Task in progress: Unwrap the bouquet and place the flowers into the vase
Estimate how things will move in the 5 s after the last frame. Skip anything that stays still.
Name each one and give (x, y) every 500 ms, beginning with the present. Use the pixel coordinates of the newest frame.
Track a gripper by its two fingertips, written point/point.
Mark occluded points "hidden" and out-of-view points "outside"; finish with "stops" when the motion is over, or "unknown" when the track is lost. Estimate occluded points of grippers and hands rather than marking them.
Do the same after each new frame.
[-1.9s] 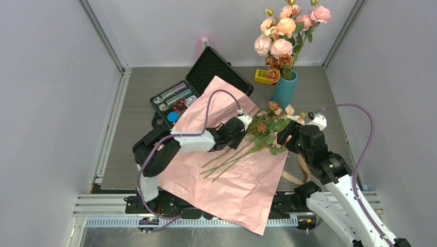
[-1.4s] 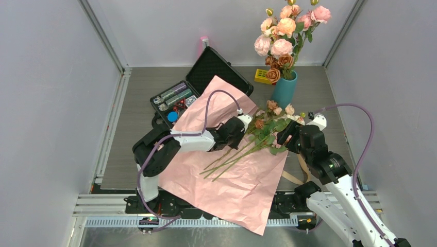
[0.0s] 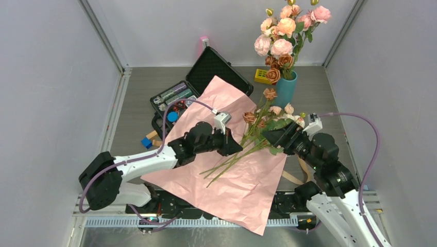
brown rose stem: (248, 131) (248, 126) (247, 127) (246, 126) (244, 127) (246, 123) (265, 95) (283, 67) (301, 38) (324, 19) (337, 21)
robot's left gripper: (242, 148)/(242, 148) (246, 148)/(246, 148) (246, 145)/(246, 145) (245, 144)/(246, 144) (244, 145)/(244, 145) (245, 145)/(245, 145) (234, 142)/(243, 144) (180, 121)/(196, 121) (162, 120)/(181, 120) (160, 121)/(179, 122) (159, 122)/(178, 122)
robot's right gripper: (263, 132)/(274, 138) (246, 130)/(253, 136) (244, 128)/(250, 133) (236, 134)/(243, 138) (238, 133)/(244, 135) (243, 133)/(243, 133) (246, 130)/(246, 130) (260, 95)/(260, 95) (302, 30)/(302, 30) outside outside

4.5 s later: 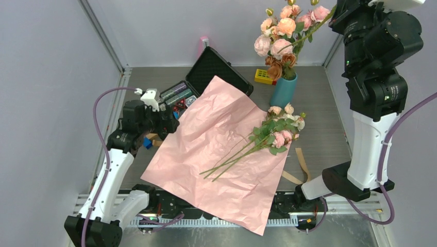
brown rose stem: (326, 18) (338, 22) (328, 27) (318, 32) (310, 39) (307, 47) (303, 56) stops
robot's left gripper: (159, 121)/(179, 122) (159, 122)/(178, 122) (158, 122)/(177, 123) (161, 123)/(180, 125) (161, 122)/(180, 124) (161, 122)/(180, 124) (161, 122)/(180, 124) (161, 121)/(180, 123) (166, 122)/(183, 125) (188, 132)/(204, 138) (219, 139)/(233, 147)
robot's right gripper: outside outside (322, 22)/(322, 22) (321, 26)/(321, 26) (305, 49)/(305, 49) (303, 56)/(303, 56) (296, 68)/(302, 69) (296, 68)/(315, 73) (302, 73)/(324, 79) (318, 74)/(342, 84) (327, 102)/(348, 116)

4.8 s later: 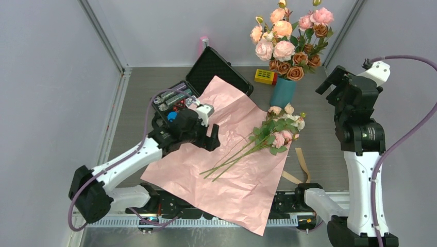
single cream rose on thin stem: (258, 132) (258, 132) (258, 132) (258, 132) (258, 132) (254, 128) (248, 125) (237, 136) (246, 143) stops
robot's left gripper: (205, 136)/(220, 144) (231, 135)/(243, 142) (249, 125)/(258, 131) (257, 127)/(262, 131) (266, 128)/(266, 128) (265, 125)/(265, 125) (251, 124)/(252, 124) (238, 137)/(238, 138) (249, 145)/(249, 145) (258, 140)/(259, 140) (256, 139)/(256, 139)
robot's right gripper: (328, 81)/(351, 93) (313, 117)/(331, 129) (307, 116)/(323, 126) (307, 116)/(323, 125) (306, 116)/(322, 125) (307, 115)/(322, 123) (296, 120)/(313, 129) (272, 128)/(282, 132) (269, 122)/(272, 127) (248, 131)/(251, 134) (245, 128)/(247, 129)

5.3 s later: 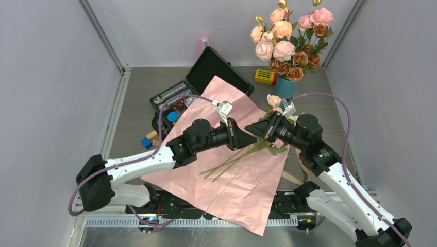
single cream rose on thin stem: (248, 143) (256, 135) (281, 126) (307, 95) (330, 64) (337, 44) (337, 37) (327, 38) (318, 39) (309, 43) (303, 48)
robot's left gripper: (255, 138)/(256, 138) (249, 135)/(257, 138) (220, 121)/(234, 125) (170, 109)/(190, 112) (158, 118)/(179, 121) stops
robot's right gripper: (247, 127)/(247, 127) (252, 125)/(252, 125) (279, 112)/(280, 112) (314, 89)/(314, 89) (335, 50)/(335, 50) (344, 28)/(344, 28) (343, 22)/(343, 22) (330, 24)/(331, 24) (315, 29)/(316, 29) (303, 45)/(304, 45) (300, 51)/(300, 51)

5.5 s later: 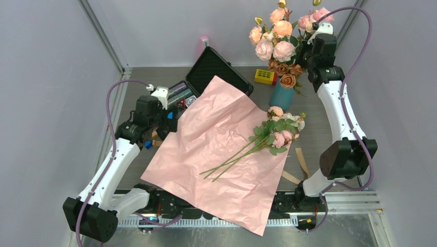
robot's left gripper: (155, 119)/(176, 122) (155, 119)/(176, 122) (155, 119)/(176, 122) (155, 119)/(176, 122) (155, 119)/(176, 122) (157, 119)/(178, 123) (163, 121)/(183, 124) (197, 134)/(214, 138) (223, 148)/(233, 153) (235, 147)/(242, 153) (235, 149)/(240, 154)
robot's right gripper: (298, 55)/(298, 55) (296, 54)/(300, 55) (296, 52)/(304, 54) (298, 48)/(307, 50) (298, 55)/(298, 55) (297, 56)/(304, 57) (308, 63)/(321, 66) (311, 92)/(322, 98) (303, 115)/(314, 122) (299, 117)/(309, 123) (297, 118)/(307, 124)

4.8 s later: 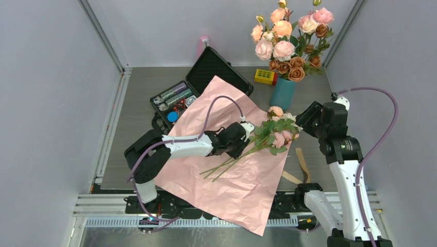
leafy peach flower stem with bud: (258, 138) (257, 137) (256, 136) (257, 136) (255, 130) (252, 123) (249, 118) (246, 122) (246, 124) stops
robot's left gripper: (236, 149)/(241, 153) (234, 149)/(238, 152) (235, 149)/(238, 152) (239, 151)/(239, 151) (237, 149)/(237, 149) (235, 143)/(236, 144) (236, 140)/(237, 141) (239, 147)/(240, 147) stops
robot's right gripper: (298, 117)/(308, 123) (297, 117)/(306, 123) (297, 117)/(306, 123) (296, 117)/(305, 123) (296, 117)/(305, 123) (296, 117)/(306, 123) (277, 109)/(286, 114) (244, 120)/(248, 122) (238, 120)/(244, 122) (247, 119)/(254, 122) (242, 122)/(247, 126)

